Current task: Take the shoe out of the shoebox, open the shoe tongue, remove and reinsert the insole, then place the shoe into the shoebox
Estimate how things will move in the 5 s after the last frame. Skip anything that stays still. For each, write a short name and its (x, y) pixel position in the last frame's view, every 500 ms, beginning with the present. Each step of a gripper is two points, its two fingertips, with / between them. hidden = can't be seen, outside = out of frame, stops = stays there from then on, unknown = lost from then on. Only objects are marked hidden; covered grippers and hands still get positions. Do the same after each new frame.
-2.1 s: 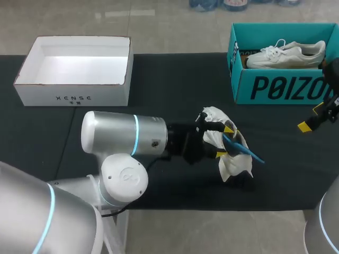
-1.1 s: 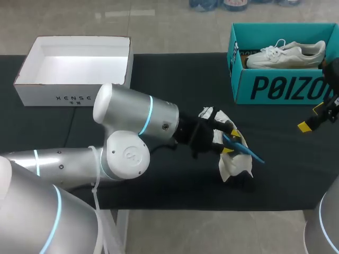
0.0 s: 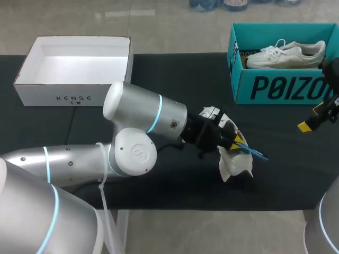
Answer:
blue and black insole: (236, 141) (237, 139) (233, 138) (229, 136) (230, 137) (232, 137) (232, 136) (230, 135) (226, 134) stops
robot's left gripper: (241, 144)/(241, 146) (243, 142)/(243, 143) (239, 143)/(239, 144) (230, 142)/(229, 143) (234, 132)/(228, 148) (239, 133)/(235, 143) (244, 141)/(243, 142) (240, 141)/(239, 142) (232, 138)/(231, 140) (236, 132)/(232, 141) (236, 138)/(236, 140)

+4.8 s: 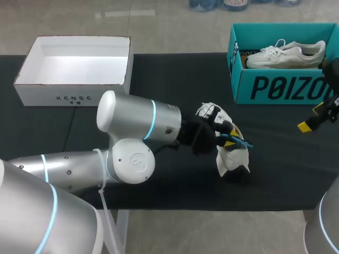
robot's left gripper: (237, 136)/(234, 142) (234, 138)/(233, 139) (233, 136)/(232, 137) (238, 130)/(229, 145) (238, 141)/(235, 145) (236, 142)/(235, 143) (238, 138)/(233, 146) (236, 128)/(220, 149) (231, 136)/(208, 150) (233, 135)/(206, 145) (235, 132)/(208, 143)

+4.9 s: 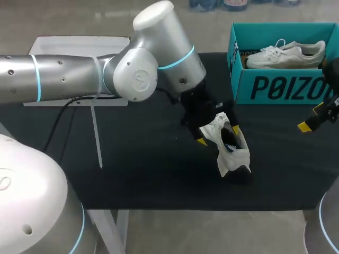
robot's left gripper: (233, 135)/(207, 144) (237, 137)/(216, 146) (236, 141)/(234, 142) (235, 149)/(235, 149) (239, 159)/(239, 159) (238, 153)/(238, 153) (236, 160)/(236, 160) (237, 154)/(237, 154) (233, 142)/(233, 142) (229, 138)/(229, 138) (232, 137)/(219, 143)

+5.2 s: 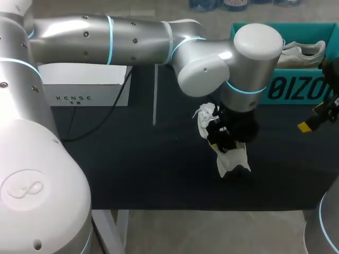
robot's left gripper: (235, 136)/(215, 145) (238, 135)/(216, 144) (240, 121)/(216, 131) (226, 108)/(210, 114) (224, 120)/(223, 120) (224, 133)/(224, 133) (214, 146)/(214, 146) (226, 135)/(214, 142) (230, 114)/(200, 115) (233, 134)/(205, 140) (230, 133)/(203, 143)

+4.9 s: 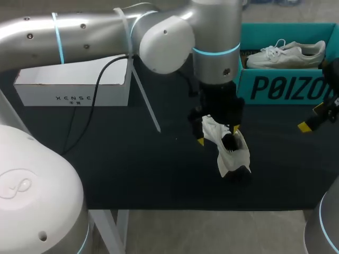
robot's left gripper: (230, 133)/(203, 143) (229, 142)/(206, 156) (218, 152)/(207, 174) (208, 150)/(210, 175) (206, 146)/(216, 170) (221, 147)/(235, 169) (233, 149)/(249, 169) (234, 150)/(249, 169) (235, 150)/(250, 169) (237, 154)/(247, 166) (238, 158)/(242, 164)

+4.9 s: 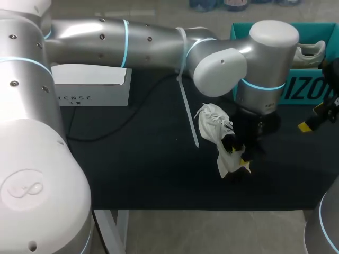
white sneaker with black trim: (225, 142) (222, 142) (211, 140) (192, 135) (172, 131) (168, 130) (164, 118) (150, 94) (126, 77) (110, 70) (96, 66)
blue and black insole: (225, 143) (222, 144) (211, 141) hidden hidden hidden hidden (149, 97) (126, 80) (109, 73) (95, 69)
robot's left gripper: (238, 157)/(243, 165) (238, 161)/(239, 162) (225, 157)/(226, 159) (188, 150)/(188, 152) (163, 145)/(163, 147) (161, 145)/(161, 147) (158, 140)/(157, 142) (125, 102)/(123, 103) (89, 85)/(87, 86) (88, 85)/(86, 87) (75, 76)/(73, 77)

